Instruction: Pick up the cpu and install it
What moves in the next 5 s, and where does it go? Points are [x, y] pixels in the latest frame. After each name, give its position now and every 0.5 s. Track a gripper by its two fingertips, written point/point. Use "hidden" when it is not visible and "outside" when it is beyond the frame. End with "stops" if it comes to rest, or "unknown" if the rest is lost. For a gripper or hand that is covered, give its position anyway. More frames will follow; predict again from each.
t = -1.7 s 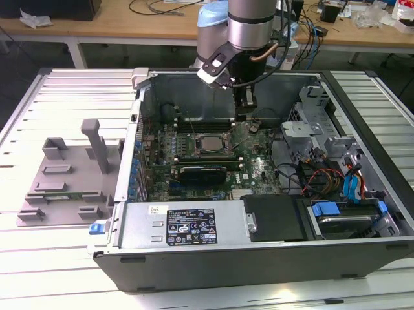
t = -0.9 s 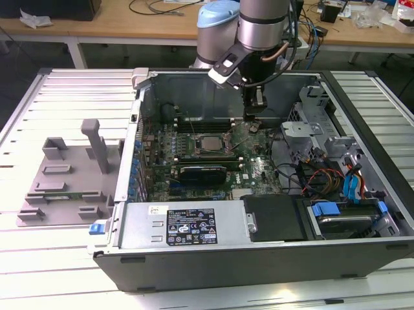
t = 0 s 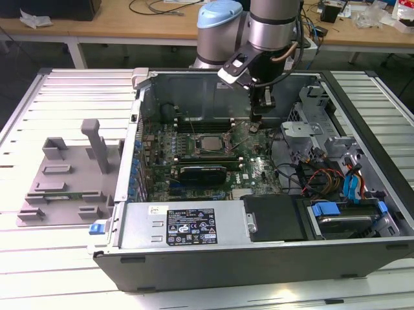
metal CPU socket retention frame: [237, 136] [237, 136] [237, 136] [237, 136] [237, 136] [237, 136] [237, 135] [235, 135] [232, 134] [229, 134] [222, 138]
gripper: [255, 121]/[255, 121] [258, 121]/[258, 121] [257, 125]/[257, 125] [255, 129]/[255, 129] [254, 130]/[254, 130] [253, 131]/[252, 131] [252, 131]/[252, 131] [249, 131]/[249, 131] [246, 130]/[245, 130] [238, 130]/[238, 130] [234, 130]/[234, 130]

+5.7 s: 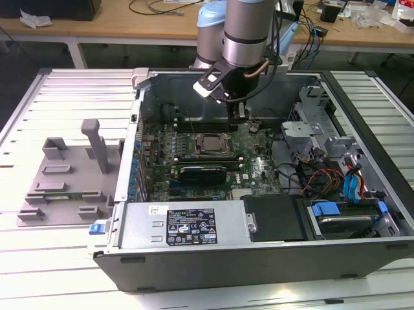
gripper: [231, 130]/[231, 130] [222, 132]/[222, 132] [215, 134]/[215, 134] stops

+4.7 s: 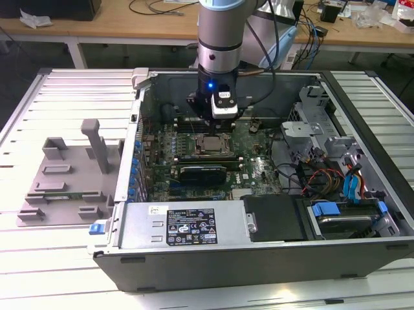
gripper: [213, 133]/[213, 133] [213, 133]/[213, 133] [213, 134]/[213, 134] [213, 134]/[212, 134] [213, 135]/[212, 135] [213, 137]/[213, 137] [213, 139]/[212, 139] [207, 140]/[207, 140] [203, 142]/[203, 142] [200, 145]/[200, 145] [199, 146]/[198, 146]

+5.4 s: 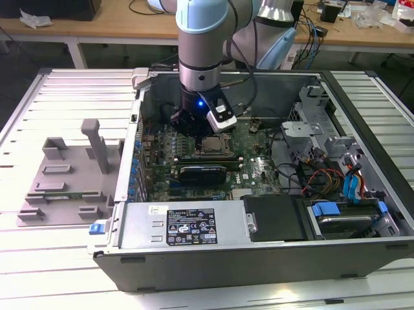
gripper: [199, 146]/[198, 146] [199, 146]/[198, 146] [199, 143]/[198, 143] [200, 137]/[200, 137] [211, 137]/[211, 137] [216, 135]/[216, 135] [216, 135]/[216, 135] [216, 135]/[216, 135] [216, 133]/[216, 133] [217, 128]/[216, 128] [214, 128]/[214, 128]

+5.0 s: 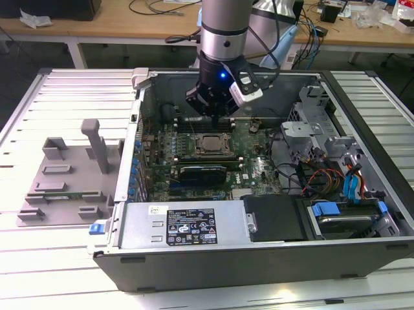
gripper: [214, 128]/[214, 128] [206, 128]/[206, 128] [197, 128]/[197, 128] [191, 128]/[190, 128] [186, 128]/[186, 128] [182, 127]/[182, 127] [182, 124]/[182, 124] [182, 119]/[181, 119] [181, 117]/[181, 117] [183, 118]/[183, 118] [188, 118]/[188, 118]

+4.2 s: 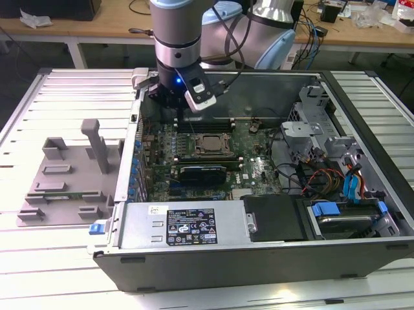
thin metal socket lever: [191, 125] [192, 124] [195, 123] [204, 127] [208, 128] stops
gripper: [181, 117]/[181, 117] [185, 118]/[185, 118] [192, 118]/[191, 118] [199, 118]/[199, 118] [200, 119]/[199, 119] [200, 121]/[200, 121] [202, 124]/[202, 124] [205, 125]/[205, 125] [209, 124]/[209, 124] stops

